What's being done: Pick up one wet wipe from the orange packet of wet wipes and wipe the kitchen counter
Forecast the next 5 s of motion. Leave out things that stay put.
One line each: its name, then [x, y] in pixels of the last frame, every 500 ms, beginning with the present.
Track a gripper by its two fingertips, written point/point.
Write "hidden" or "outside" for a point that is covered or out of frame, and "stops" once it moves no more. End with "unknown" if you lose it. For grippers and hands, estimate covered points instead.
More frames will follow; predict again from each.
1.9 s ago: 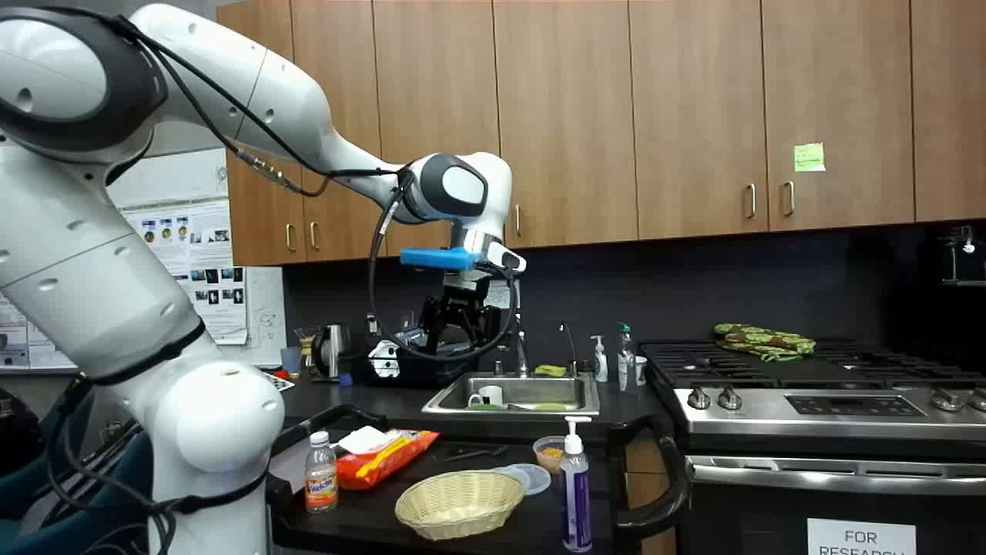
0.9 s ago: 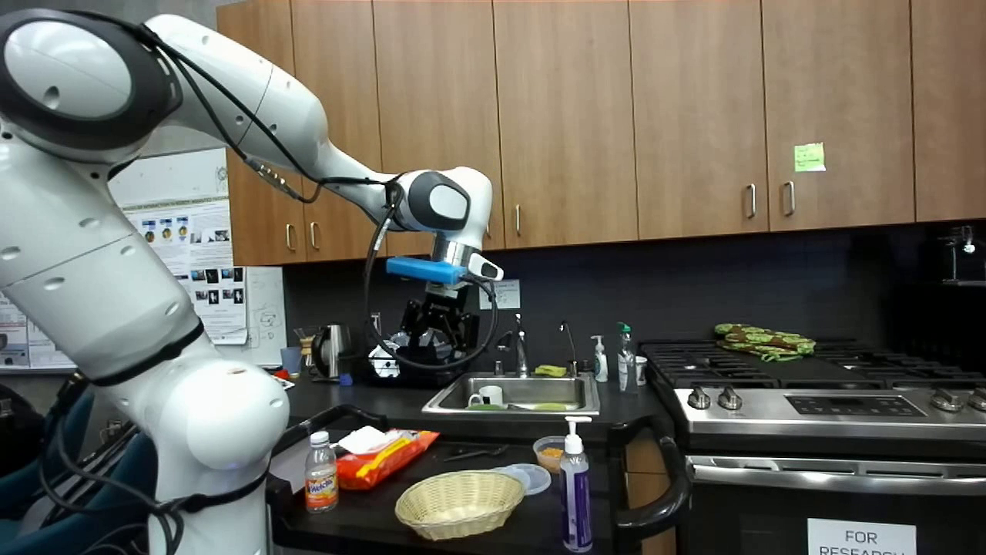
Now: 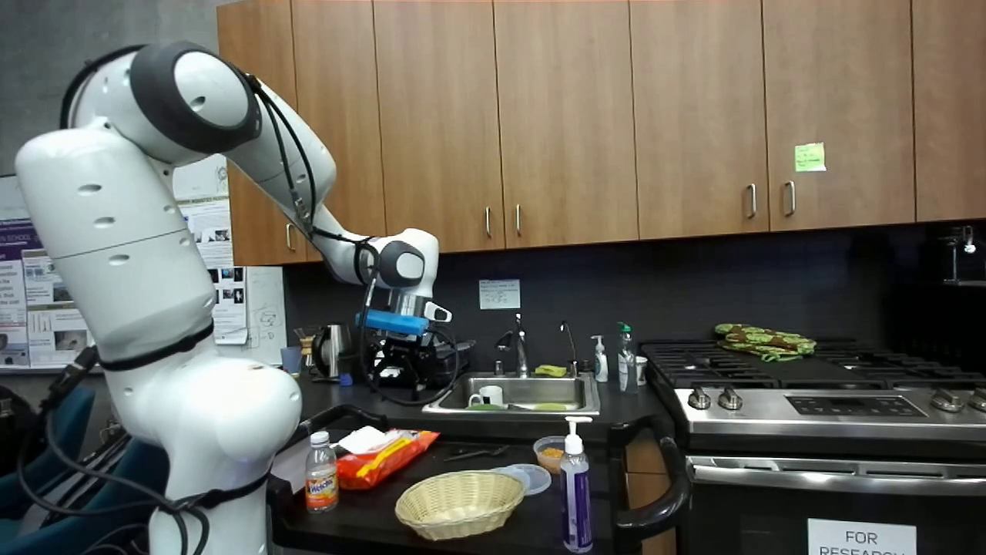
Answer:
gripper: [414, 402]/[377, 394] [395, 415]/[358, 409] [401, 416]/[367, 410] [401, 421]/[368, 415] [401, 437]/[375, 434] [397, 438]/[389, 437] [393, 425]/[390, 425] [389, 419]/[386, 418] [388, 420]/[379, 419] [395, 423]/[370, 421] [390, 431]/[374, 429]

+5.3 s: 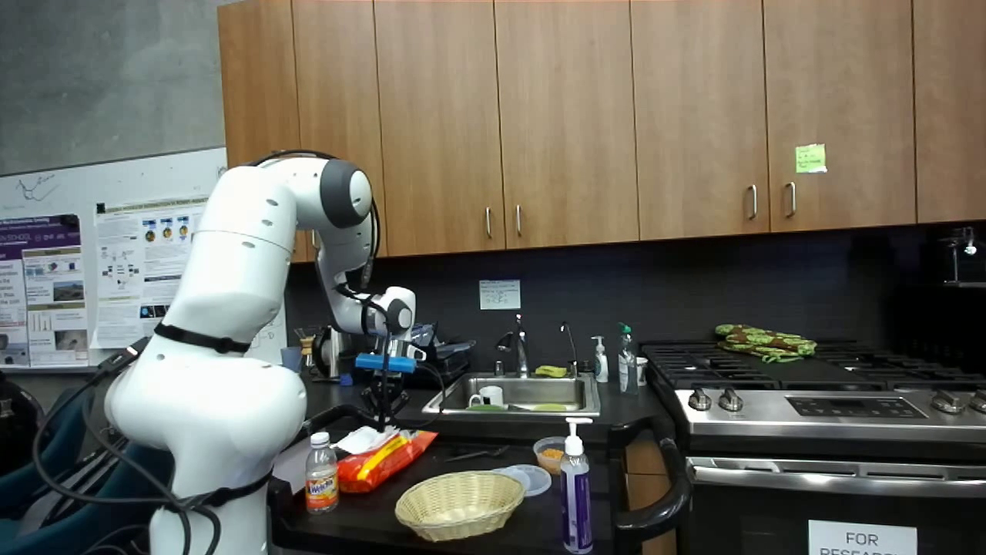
white wet wipe: [367, 438] [369, 435] [376, 424] [391, 400] [414, 377] [428, 395] [440, 428] [446, 451] [440, 459] [432, 467] [430, 472]
gripper: [383, 430]/[381, 430] [383, 425]/[382, 425] [381, 399]/[381, 399] [393, 367]/[392, 367] [418, 338]/[417, 338] [428, 353]/[428, 353] [443, 390]/[443, 390] [439, 429]/[438, 429] [417, 454]/[417, 454] [417, 455]/[407, 455] [432, 452]/[404, 454]

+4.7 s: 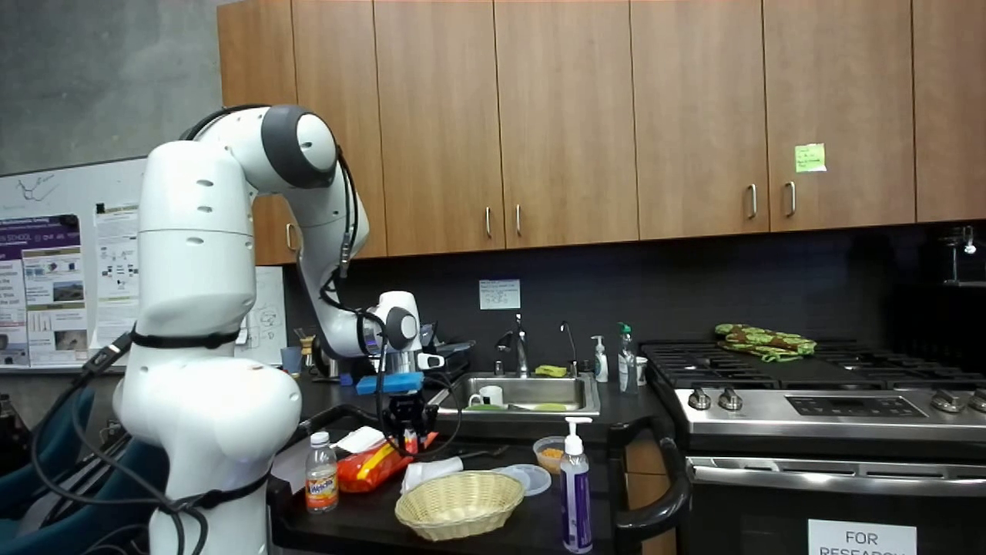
white wet wipe: [430, 472] [430, 472] [430, 474] [431, 477] [416, 479] [406, 479] [437, 474] [467, 465] [447, 462] [435, 462] [454, 467]
gripper: [422, 453]/[405, 454] [437, 455]/[404, 456] [441, 469]/[410, 469] [432, 484]/[421, 483] [416, 483]/[415, 483] [394, 477]/[393, 477] [434, 482]/[433, 482] [462, 471]/[461, 471] [444, 467]/[443, 467] [430, 467]/[430, 467] [462, 474]/[461, 474]

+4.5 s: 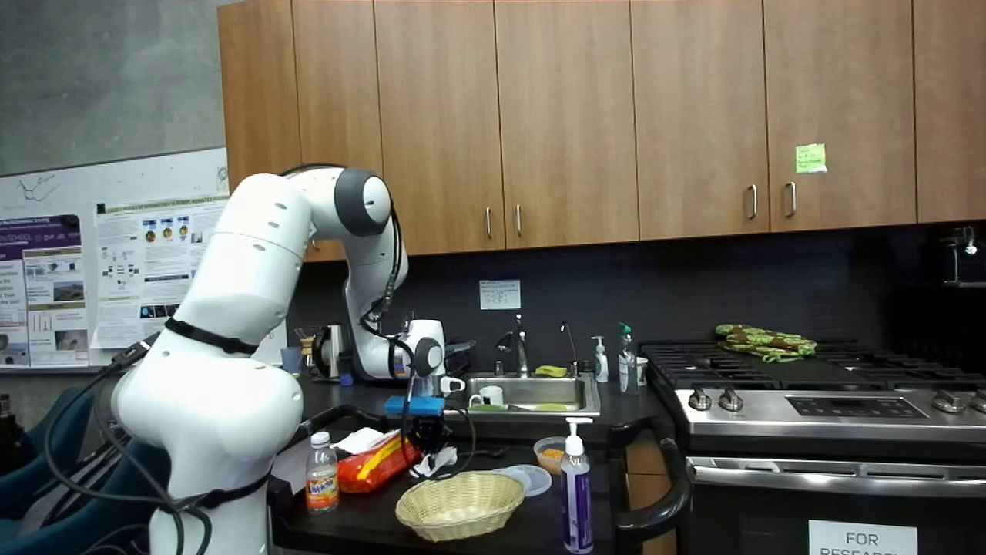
white wet wipe: [434, 462] [456, 467] [477, 472] [479, 477] [441, 483] [416, 485] [439, 473] [481, 466] [507, 464] [490, 461] [455, 461]
gripper: [432, 467]/[431, 467] [464, 474]/[464, 474] [489, 483]/[488, 483] [479, 489]/[478, 489] [441, 495]/[440, 495] [408, 492]/[407, 492] [436, 480]/[435, 480] [473, 474]/[472, 474] [501, 474]/[500, 474] [486, 471]/[485, 471] [453, 466]/[452, 466]

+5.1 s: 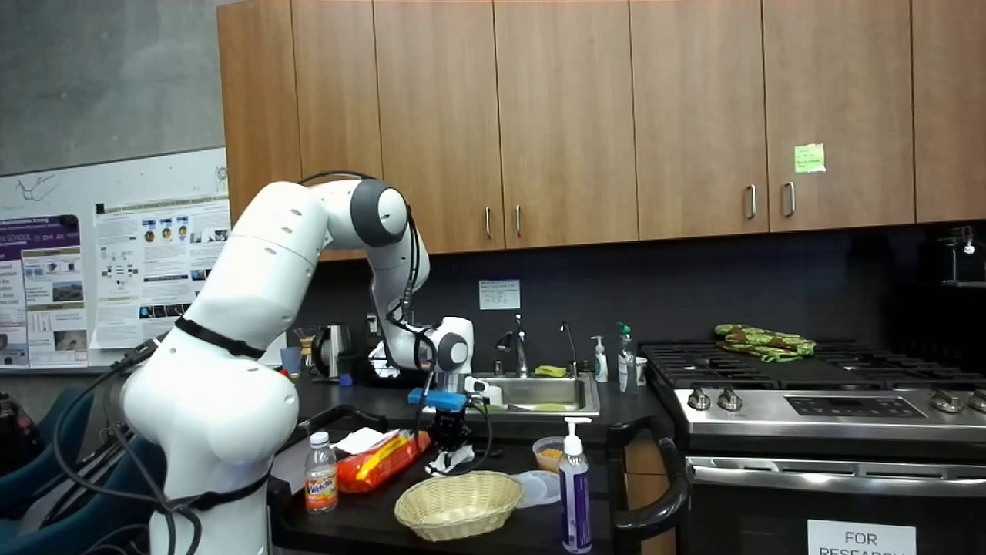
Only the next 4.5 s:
white wet wipe: [450, 461] [461, 467] [473, 473] [471, 481] [420, 492] [395, 499] [383, 504] [371, 509] stops
gripper: [447, 465]/[447, 465] [430, 466]/[429, 465] [459, 480]/[459, 480] [472, 490]/[471, 490] [422, 497]/[421, 497] [383, 510]/[382, 509] [371, 513]/[368, 512] [387, 494]/[368, 487] [411, 460]/[375, 450] [436, 427]/[399, 424]

